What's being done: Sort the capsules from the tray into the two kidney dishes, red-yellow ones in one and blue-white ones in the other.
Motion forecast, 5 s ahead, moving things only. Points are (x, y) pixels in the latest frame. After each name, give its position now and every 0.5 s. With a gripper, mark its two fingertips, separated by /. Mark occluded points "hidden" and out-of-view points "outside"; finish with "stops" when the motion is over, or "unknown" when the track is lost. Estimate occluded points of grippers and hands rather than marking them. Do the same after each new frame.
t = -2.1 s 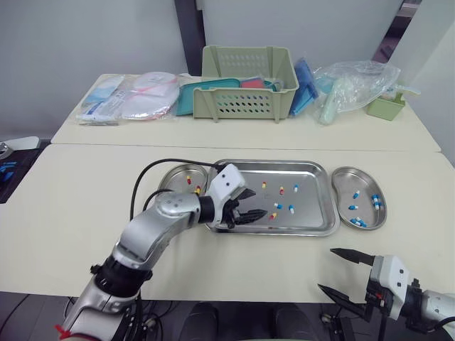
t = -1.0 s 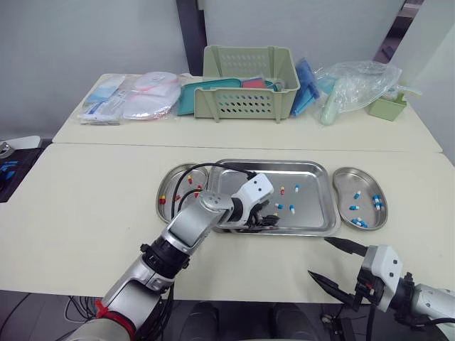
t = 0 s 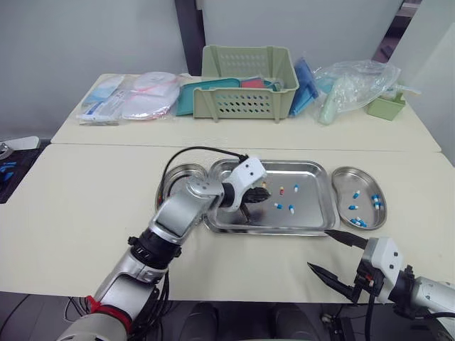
left gripper: (269, 192)/(271, 195) (198, 180)/(199, 182) (175, 182)/(180, 186) (155, 177)/(177, 187) (108, 182)/(138, 193) (60, 227)/(96, 231) (57, 240)/(93, 244) (60, 239)/(97, 244) (120, 214)/(149, 231) (200, 190)/(221, 208) (233, 184)/(251, 197)
right gripper: (323, 231)/(306, 262) (300, 217)/(286, 253) (284, 222)/(274, 262) (284, 217)/(273, 255) (318, 215)/(304, 248) (388, 223)/(369, 249) (386, 225)/(367, 252) (347, 224)/(330, 254) (339, 223)/(320, 252) (336, 224)/(316, 251) (334, 226)/(314, 253)

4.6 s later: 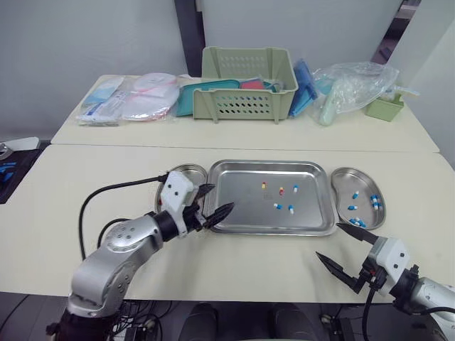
red-yellow capsule: (264, 185) (264, 185) (264, 185) hidden hidden hidden hidden (179, 202) (176, 205) stops
left gripper: (216, 185)/(235, 203) (237, 183)/(255, 196) (256, 182)/(271, 189) (264, 182)/(269, 184) (231, 183)/(235, 186) (198, 185)/(200, 187) (170, 185)/(175, 188) (152, 182)/(171, 188) (94, 196)/(118, 201) (62, 250)/(96, 256) (73, 251)/(104, 262)
right gripper: (336, 224)/(316, 251) (334, 226)/(313, 253) (333, 229)/(311, 255) (333, 231)/(311, 257) (320, 227)/(302, 257) (308, 223)/(293, 257) (297, 220)/(286, 256) (302, 218)/(290, 254) (344, 212)/(331, 245) (429, 213)/(411, 240) (446, 208)/(427, 235)

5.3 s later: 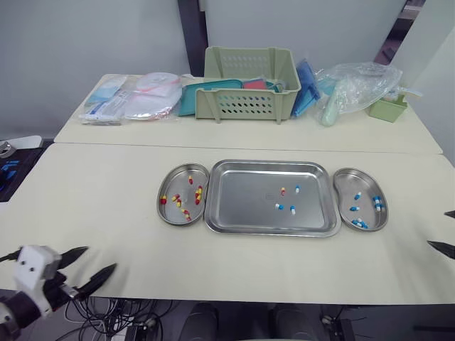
blue-white capsule: (278, 206) (278, 206) (278, 206) (278, 206) (278, 206) (278, 206) (277, 205) (327, 206) (367, 207) (363, 218) (363, 218)
left gripper: (90, 247)/(117, 264) (182, 228)/(198, 264) (200, 226)/(216, 262) (203, 225)/(218, 260) (207, 222)/(223, 258) (207, 222)/(223, 256) (208, 220)/(225, 254) (216, 222)/(229, 261) (223, 224)/(233, 266) (200, 217)/(215, 254) (106, 198)/(136, 214)
right gripper: (444, 213)/(427, 241) (449, 238)/(428, 264) (414, 245)/(398, 273) (321, 235)/(316, 257) (279, 196)/(271, 210) (279, 200)/(272, 212) (278, 204)/(275, 207) (327, 205)/(325, 208) (366, 205)/(363, 208) (375, 197)/(359, 211) (390, 204)/(372, 231)

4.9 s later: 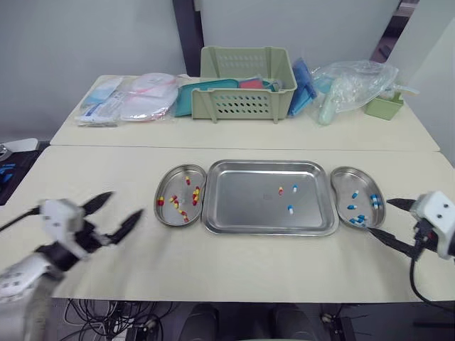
left gripper: (114, 192)/(144, 209) (73, 225)/(106, 236) (41, 252)/(77, 258) (48, 253)/(83, 259) (62, 247)/(96, 257) (160, 212)/(185, 235) (220, 192)/(240, 211) (266, 177)/(282, 189) (273, 182)/(288, 192) (279, 186)/(288, 192) (274, 188)/(277, 191)
right gripper: (386, 201)/(367, 227) (406, 217)/(391, 245) (414, 230)/(401, 259) (374, 230)/(359, 260) (346, 222)/(330, 253) (340, 219)/(323, 249) (339, 222)/(321, 251) (338, 225)/(319, 254) (335, 225)/(315, 254) (333, 226)/(314, 254) (330, 226)/(311, 254)

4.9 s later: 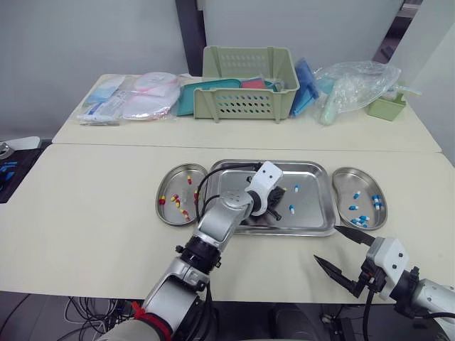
red-yellow capsule: (284, 190) hidden hidden hidden hidden (165, 215) stops
left gripper: (282, 188)/(285, 191) (240, 189)/(245, 192) (197, 189)/(206, 193) (164, 191)/(175, 195) (144, 193)/(159, 198) (119, 192)/(140, 199) (85, 195)/(116, 206) (65, 207)/(99, 221) (65, 210)/(99, 222) (92, 213)/(121, 230) (164, 226)/(182, 259)
right gripper: (333, 227)/(314, 254) (314, 223)/(298, 255) (295, 220)/(283, 255) (290, 218)/(280, 255) (305, 218)/(294, 253) (333, 218)/(319, 251) (385, 221)/(367, 250) (419, 221)/(400, 247) (417, 217)/(398, 243) (417, 221)/(398, 247) (417, 231)/(399, 258)

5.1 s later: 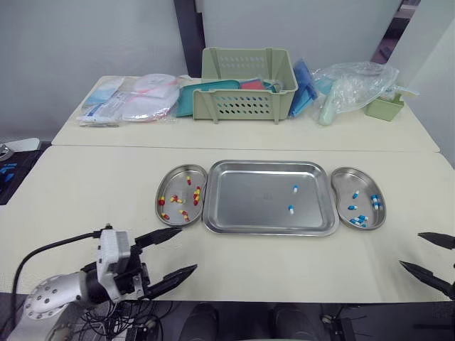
blue-white capsule: (291, 210) (291, 210) (291, 210) (291, 210) (290, 209) (322, 206) (353, 204) (355, 214) stops
left gripper: (183, 229)/(198, 265) (195, 224)/(210, 259) (202, 221)/(218, 258) (205, 221)/(220, 258) (207, 221)/(222, 257) (211, 220)/(225, 257) (216, 220)/(229, 258) (214, 216)/(230, 250) (109, 212)/(140, 226) (85, 228)/(117, 241) (87, 249)/(117, 267)
right gripper: (417, 234)/(399, 261) (362, 225)/(346, 256) (311, 205)/(298, 216) (296, 204)/(286, 212) (292, 207)/(289, 211) (324, 205)/(321, 208) (356, 203)/(353, 205) (376, 194)/(357, 201) (406, 211)/(386, 225) (423, 218)/(403, 236) (437, 222)/(414, 242)

